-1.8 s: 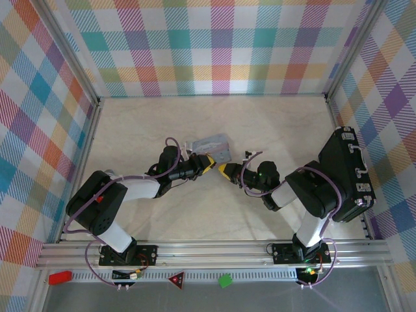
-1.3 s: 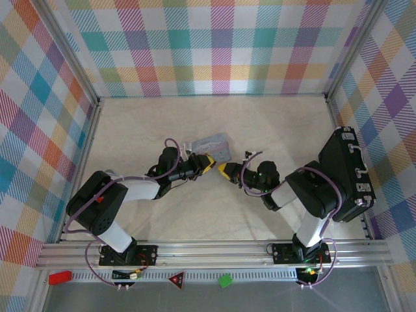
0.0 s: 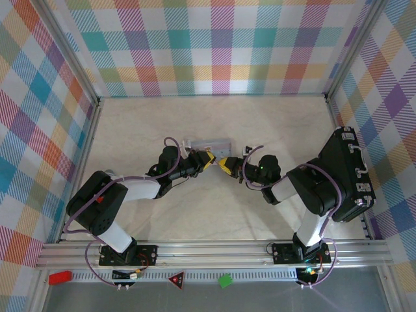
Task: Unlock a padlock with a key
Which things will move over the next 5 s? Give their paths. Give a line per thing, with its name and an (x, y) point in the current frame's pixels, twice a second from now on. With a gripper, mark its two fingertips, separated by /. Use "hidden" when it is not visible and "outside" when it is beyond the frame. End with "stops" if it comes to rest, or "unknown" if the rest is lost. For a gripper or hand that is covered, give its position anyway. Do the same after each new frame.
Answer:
light blue cartoon tin box: (211, 152) (211, 152) (211, 152) (214, 156) (218, 160) (217, 165) stops
small brass padlock: (208, 150) (208, 149) (208, 149) (211, 160) (214, 170) hidden hidden (215, 181) (215, 180) stops
robot's left gripper: (214, 157)/(214, 156) (214, 156)/(214, 155) (214, 156)/(214, 155) (214, 158)/(215, 158) (217, 176)/(218, 176) (215, 184)/(217, 183) (216, 186)/(217, 185) (214, 189)/(218, 188) (215, 184)/(219, 182) (216, 181)/(218, 180) (217, 181)/(218, 181)
robot's right gripper: (220, 160)/(220, 160) (220, 159)/(220, 159) (219, 159)/(219, 159) (219, 163)/(219, 163) (219, 182)/(219, 182) (219, 189)/(219, 189) (220, 192)/(220, 192) (222, 188)/(222, 188) stops

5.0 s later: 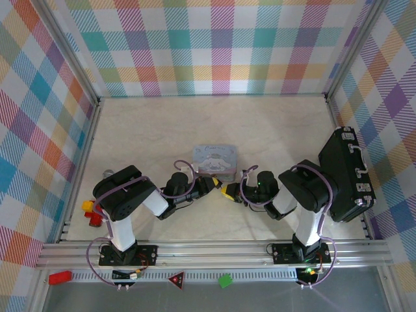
small brass padlock: (214, 177) (214, 177) (214, 178) (214, 178) (214, 177) (214, 176) (213, 172) (213, 168) (214, 164) (215, 158) (215, 154)
robot's left gripper: (217, 181)/(218, 181) (217, 182)/(217, 182) (216, 183)/(217, 182) (216, 182)/(217, 182) (215, 182)/(216, 181) (215, 180)/(216, 180) (215, 176)/(215, 175) (214, 173)/(215, 173) (215, 168)/(216, 168) (217, 165)/(217, 164) (218, 159)/(218, 159)
robot's right gripper: (222, 189)/(222, 189) (223, 189)/(223, 189) (224, 189)/(224, 189) (225, 188)/(225, 188) (225, 185)/(225, 185) (225, 183)/(225, 183) (224, 179)/(224, 179) (224, 175)/(224, 175) (225, 170)/(225, 170) (226, 167)/(226, 167) (227, 160)/(227, 160)

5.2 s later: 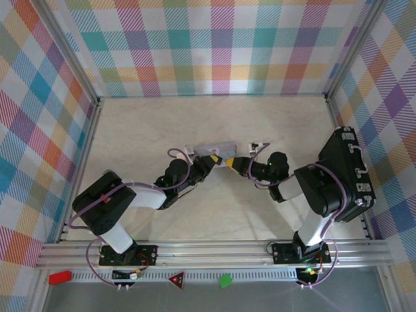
light blue cartoon tin box: (216, 155) (216, 155) (216, 155) (218, 156) (220, 159) (224, 160) stops
small brass padlock: (215, 153) (215, 153) (215, 153) (217, 155) (219, 159) (222, 162) (222, 163) (222, 163) (222, 162) (222, 161) (223, 158)
robot's left gripper: (218, 159)/(218, 158) (218, 159)/(219, 159) (219, 159)/(219, 159) (220, 161)/(220, 160) (223, 168)/(224, 167) (227, 170)/(228, 169) (226, 171)/(227, 170) (227, 171)/(227, 170) (226, 170)/(227, 169) (227, 169)/(227, 168) (226, 165)/(227, 164)
robot's right gripper: (227, 160)/(227, 160) (227, 160)/(227, 160) (227, 160)/(227, 160) (227, 162)/(227, 162) (224, 175)/(224, 175) (225, 175)/(225, 175) (226, 175)/(226, 175) (229, 173)/(229, 173) (229, 172)/(229, 172) (232, 168)/(232, 168) (230, 166)/(230, 166)

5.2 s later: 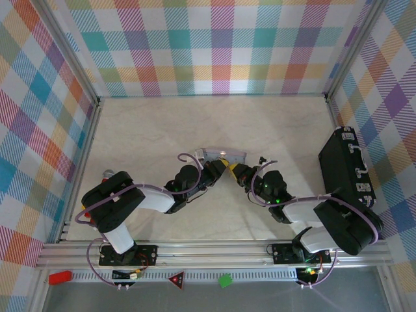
light blue cartoon tin box: (224, 161) (225, 161) (223, 160) (222, 159) (220, 158) (222, 157) (222, 156) (225, 159) (229, 163) (233, 168) (229, 166)
small brass padlock: (223, 157) (224, 158) (222, 156) (221, 155) (219, 154) (220, 153) (220, 153) (224, 156) (229, 161) (234, 166) (224, 183)
small silver keys on ring: hidden hidden hidden hidden hidden hidden hidden hidden hidden (238, 180) (227, 193)
robot's left gripper: (228, 163)/(228, 162) (229, 164)/(230, 163) (228, 162)/(229, 161) (227, 160)/(228, 159) (227, 160)/(227, 159) (228, 159)/(228, 159) (228, 159)/(229, 159) (229, 160)/(230, 159) (230, 160)/(230, 159) (237, 174)/(238, 173) (226, 186)/(227, 185)
robot's right gripper: (231, 165)/(231, 165) (234, 163)/(234, 163) (233, 161)/(233, 161) (232, 158)/(232, 158) (231, 156)/(231, 156) (233, 153)/(233, 153) (233, 154)/(233, 154) (230, 155)/(230, 155) (231, 154)/(231, 154) (236, 162)/(244, 164) (237, 179)/(247, 176)

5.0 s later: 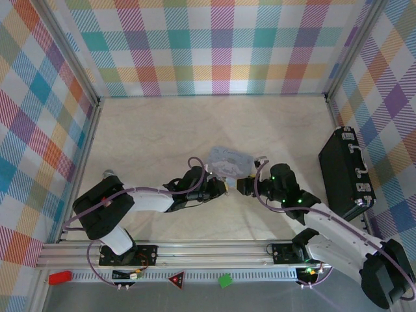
small brass padlock: (224, 183) (218, 187) (218, 191) (223, 192) hidden hidden hidden hidden hidden hidden hidden
small silver keys on ring: (227, 193) (220, 198) (220, 200) (226, 201) (226, 201) (218, 200) hidden hidden hidden hidden hidden
robot's left gripper: (226, 186)/(227, 186) (214, 189)/(221, 189) (210, 185)/(216, 185) (215, 187)/(222, 189) (220, 189)/(226, 190) (219, 187)/(221, 187) (217, 179)/(219, 179) (215, 177)/(217, 177) (217, 175)/(219, 175) (218, 174)/(220, 173) (206, 171)/(215, 168)
robot's right gripper: (237, 179)/(247, 176) (234, 187)/(244, 182) (232, 193)/(242, 187) (231, 194)/(241, 188) (231, 193)/(241, 187) (227, 195)/(236, 189) (218, 202)/(226, 193) (215, 193)/(221, 186) (216, 186)/(219, 184) (217, 183)/(217, 183) (220, 187)/(220, 187)

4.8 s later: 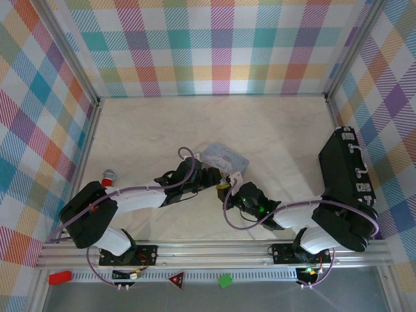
light blue cartoon tin box: (225, 162) (228, 160) (233, 156) (222, 151) (217, 152) (215, 155) stops
small brass padlock: hidden (219, 177) (225, 172) (226, 164) (226, 165) (226, 167) (225, 167) (225, 168) hidden (225, 167) (226, 165)
robot's left gripper: (214, 174)/(220, 172) (197, 162)/(209, 160) (205, 152)/(218, 154) (198, 158)/(209, 158) (203, 171)/(214, 171) stops
robot's right gripper: (218, 185)/(218, 185) (222, 188)/(222, 188) (229, 183)/(229, 183) (234, 174)/(234, 174) (230, 179)/(231, 178) (232, 177)/(237, 177) (228, 174)/(234, 174) (225, 174)/(232, 174) (226, 174)/(232, 173) (227, 169)/(229, 169) (229, 164)/(230, 164)

